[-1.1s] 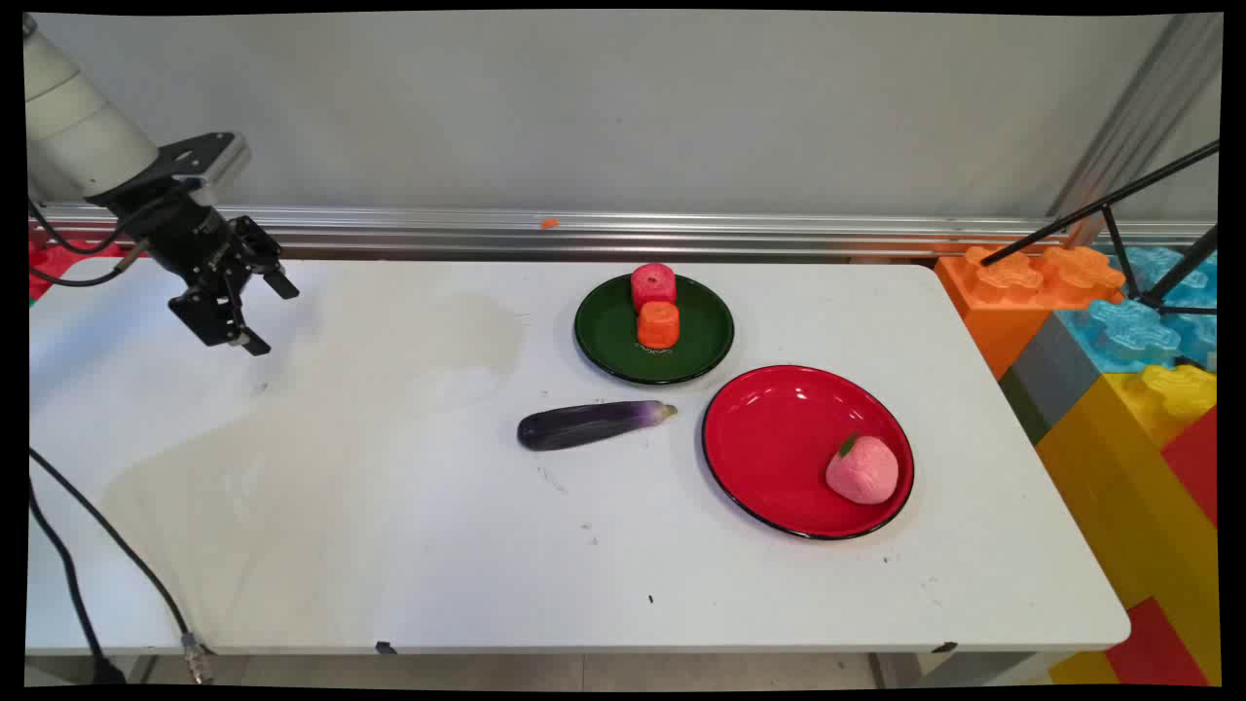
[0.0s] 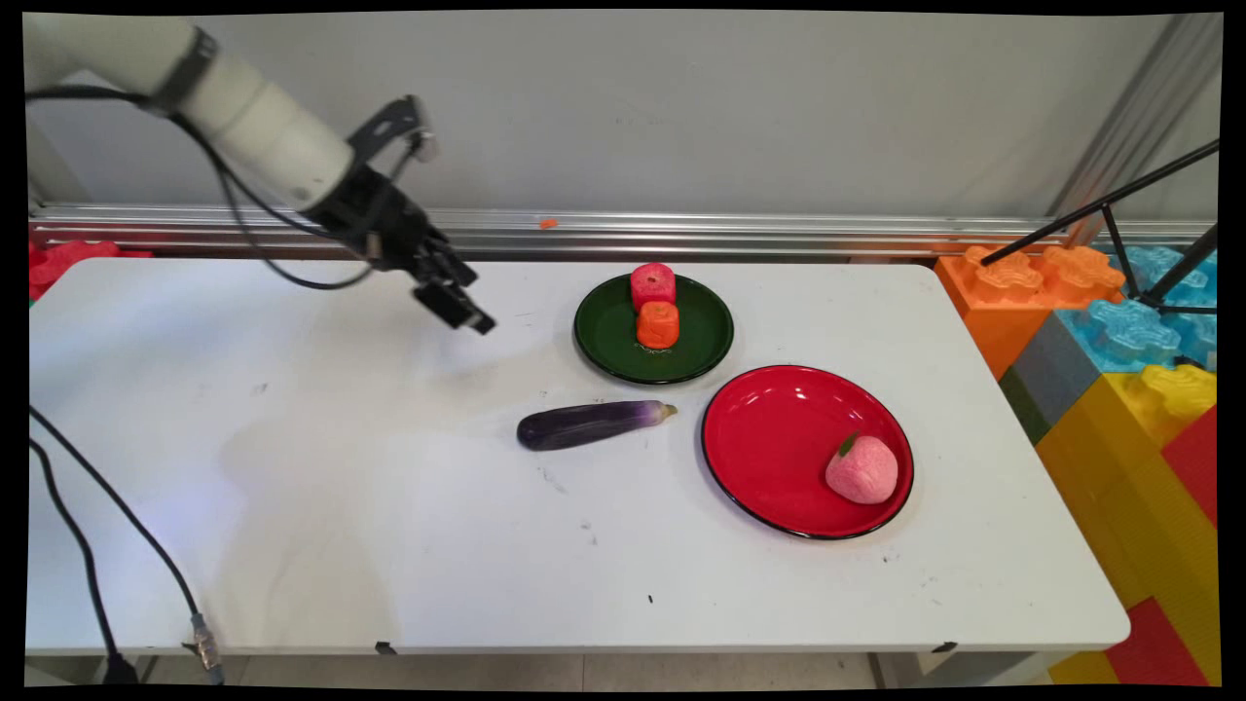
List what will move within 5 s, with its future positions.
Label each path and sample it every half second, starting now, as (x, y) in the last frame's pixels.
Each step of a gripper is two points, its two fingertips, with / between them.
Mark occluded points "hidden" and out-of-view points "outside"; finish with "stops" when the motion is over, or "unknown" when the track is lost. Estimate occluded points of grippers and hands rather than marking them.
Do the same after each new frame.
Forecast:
orange toy fruit: (658, 325) (658, 325) (658, 325) (658, 325) (658, 326) (660, 327) (662, 327) (665, 327) (676, 311) (687, 299) (676, 334)
black robot gripper: (487, 325)/(471, 278) (571, 325)/(542, 284) (620, 324)/(588, 286) (651, 329)/(623, 294) (672, 340)/(647, 303) (679, 345)/(658, 306) (681, 346)/(663, 309) (680, 345)/(665, 311) (689, 327)/(674, 296) (703, 315)/(684, 285) (690, 354)/(672, 320)

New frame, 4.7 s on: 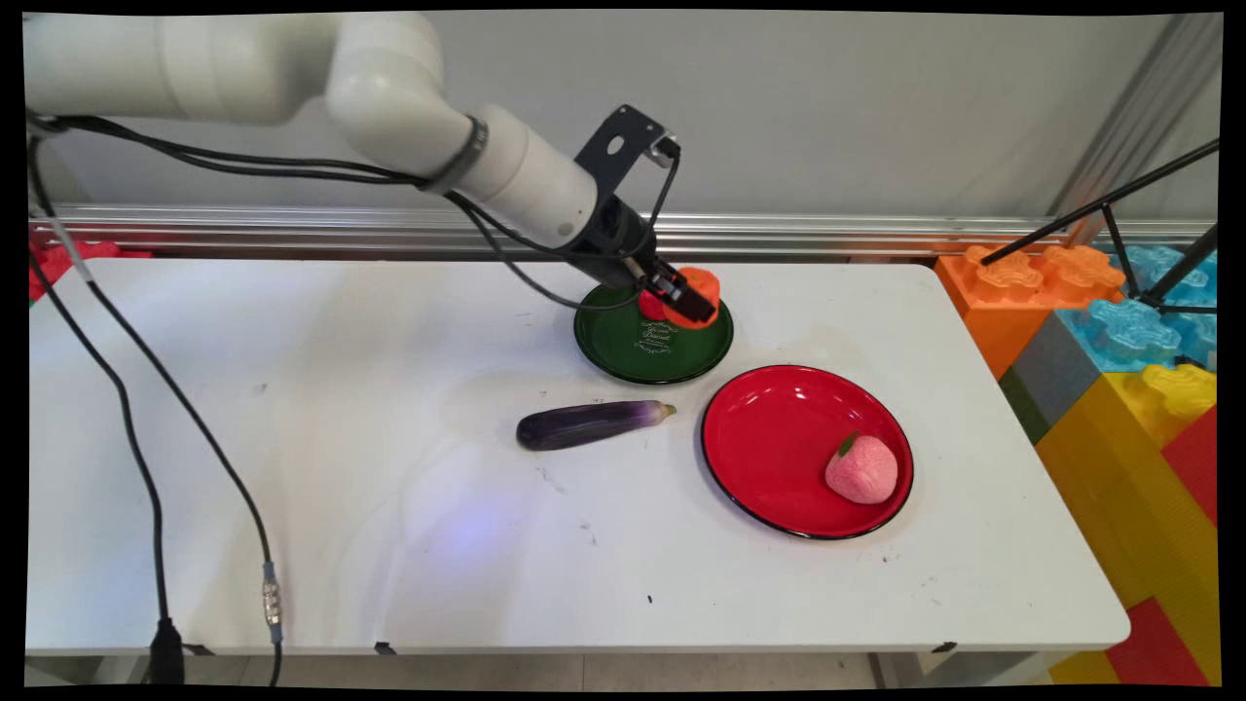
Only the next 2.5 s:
orange toy fruit: (691, 298) (663, 365) (632, 429) (609, 473) (604, 493) (602, 500)
black robot gripper: (709, 315)/(687, 284) (673, 387)/(658, 351) (636, 455)/(628, 414) (610, 498)/(608, 455) (603, 517)/(603, 472) (600, 524)/(600, 479)

